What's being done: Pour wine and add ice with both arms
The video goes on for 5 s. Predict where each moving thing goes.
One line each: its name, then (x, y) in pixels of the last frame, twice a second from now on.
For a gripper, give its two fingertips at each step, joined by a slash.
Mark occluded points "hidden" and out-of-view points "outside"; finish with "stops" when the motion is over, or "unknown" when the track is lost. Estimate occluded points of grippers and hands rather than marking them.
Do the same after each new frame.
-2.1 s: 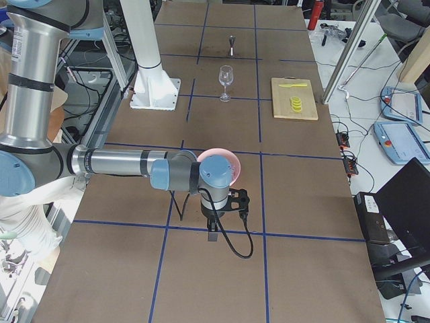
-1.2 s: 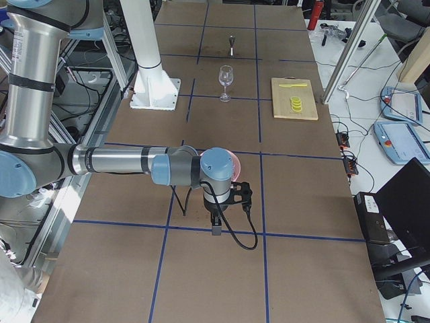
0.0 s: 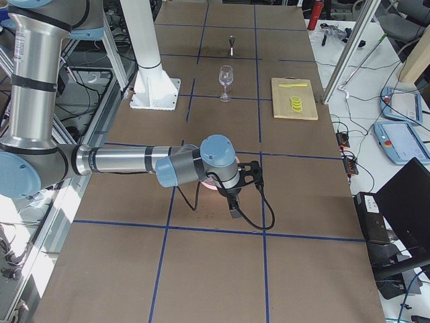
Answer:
robot's left gripper: outside (255, 17)/(249, 21) (246, 31)/(242, 37) (237, 36)/(235, 43) (235, 38)/(233, 45) (234, 42)/(232, 50) (234, 47)/(233, 52) (234, 49)/(233, 53) (234, 50)/(233, 54) (234, 50)/(234, 52) (235, 48)/(234, 50)

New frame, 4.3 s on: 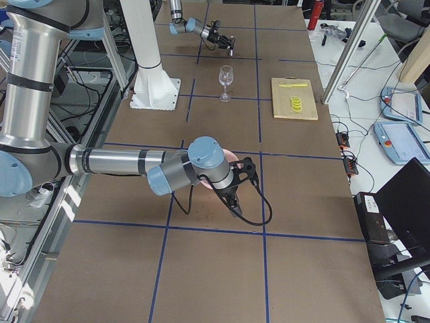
steel jigger: (232, 46) (232, 45) (232, 45) (232, 44) (233, 47) (234, 50) (234, 53) stops
robot's left gripper: (234, 51)/(234, 53) (235, 49)/(234, 50) (235, 47)/(234, 49) (236, 50)/(235, 51) (237, 56)/(236, 58) (238, 59)/(237, 61) stops

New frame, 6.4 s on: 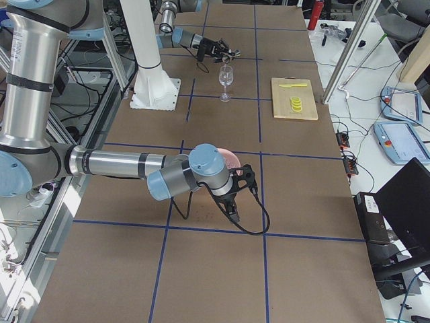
steel jigger: (232, 56) (232, 56) (232, 55) (233, 52) (234, 48) (234, 44) (233, 39) (231, 34) (230, 30) (230, 31) (230, 36)
robot's left gripper: (236, 60)/(235, 63) (236, 59)/(235, 62) (236, 59)/(235, 62) (236, 58)/(235, 61) (238, 51)/(237, 55) (240, 48)/(239, 51) (240, 43)/(239, 46) (235, 37)/(234, 40) (234, 36)/(232, 38) (234, 37)/(232, 39) (233, 42)/(232, 44)

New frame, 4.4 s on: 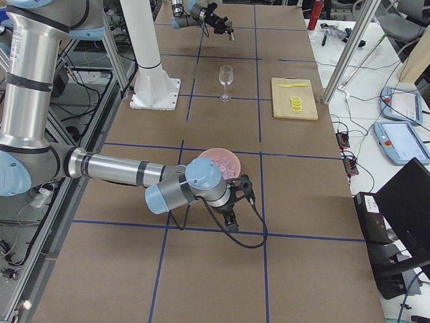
steel jigger: (230, 30) (230, 35) (232, 38) (231, 41) (229, 46) (227, 47) stops
robot's left gripper: (234, 36)/(232, 38) (233, 42)/(232, 43) (235, 43)/(234, 44) (234, 47)/(233, 48) (230, 53)/(229, 54) (229, 54)/(228, 56) stops

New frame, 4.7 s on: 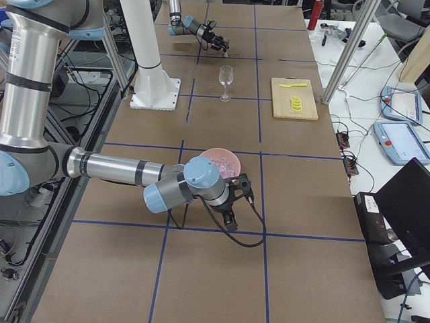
robot's left gripper: (229, 53)/(227, 56) (230, 48)/(225, 54) (233, 41)/(228, 47) (242, 34)/(238, 41) (259, 24)/(254, 34) (269, 3)/(263, 13) outside/(253, 5) (243, 3)/(241, 8) stops
robot's right gripper: (229, 202)/(235, 225) (229, 202)/(235, 225) (229, 202)/(236, 225) (229, 202)/(236, 225) (230, 202)/(236, 225) (230, 202)/(236, 225) (229, 203)/(235, 225) (230, 200)/(236, 223) (232, 181)/(236, 203) (227, 152)/(230, 171) (220, 152)/(223, 168)

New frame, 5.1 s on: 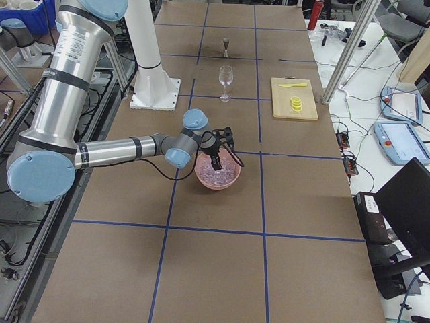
robot's right gripper: (218, 154)/(221, 169) (214, 162)/(217, 176) (214, 168)/(215, 178) (216, 169)/(216, 169) (218, 163)/(218, 163) (219, 160)/(221, 168) (221, 158)/(225, 170) (221, 164)/(224, 175) (221, 165)/(224, 175) stops

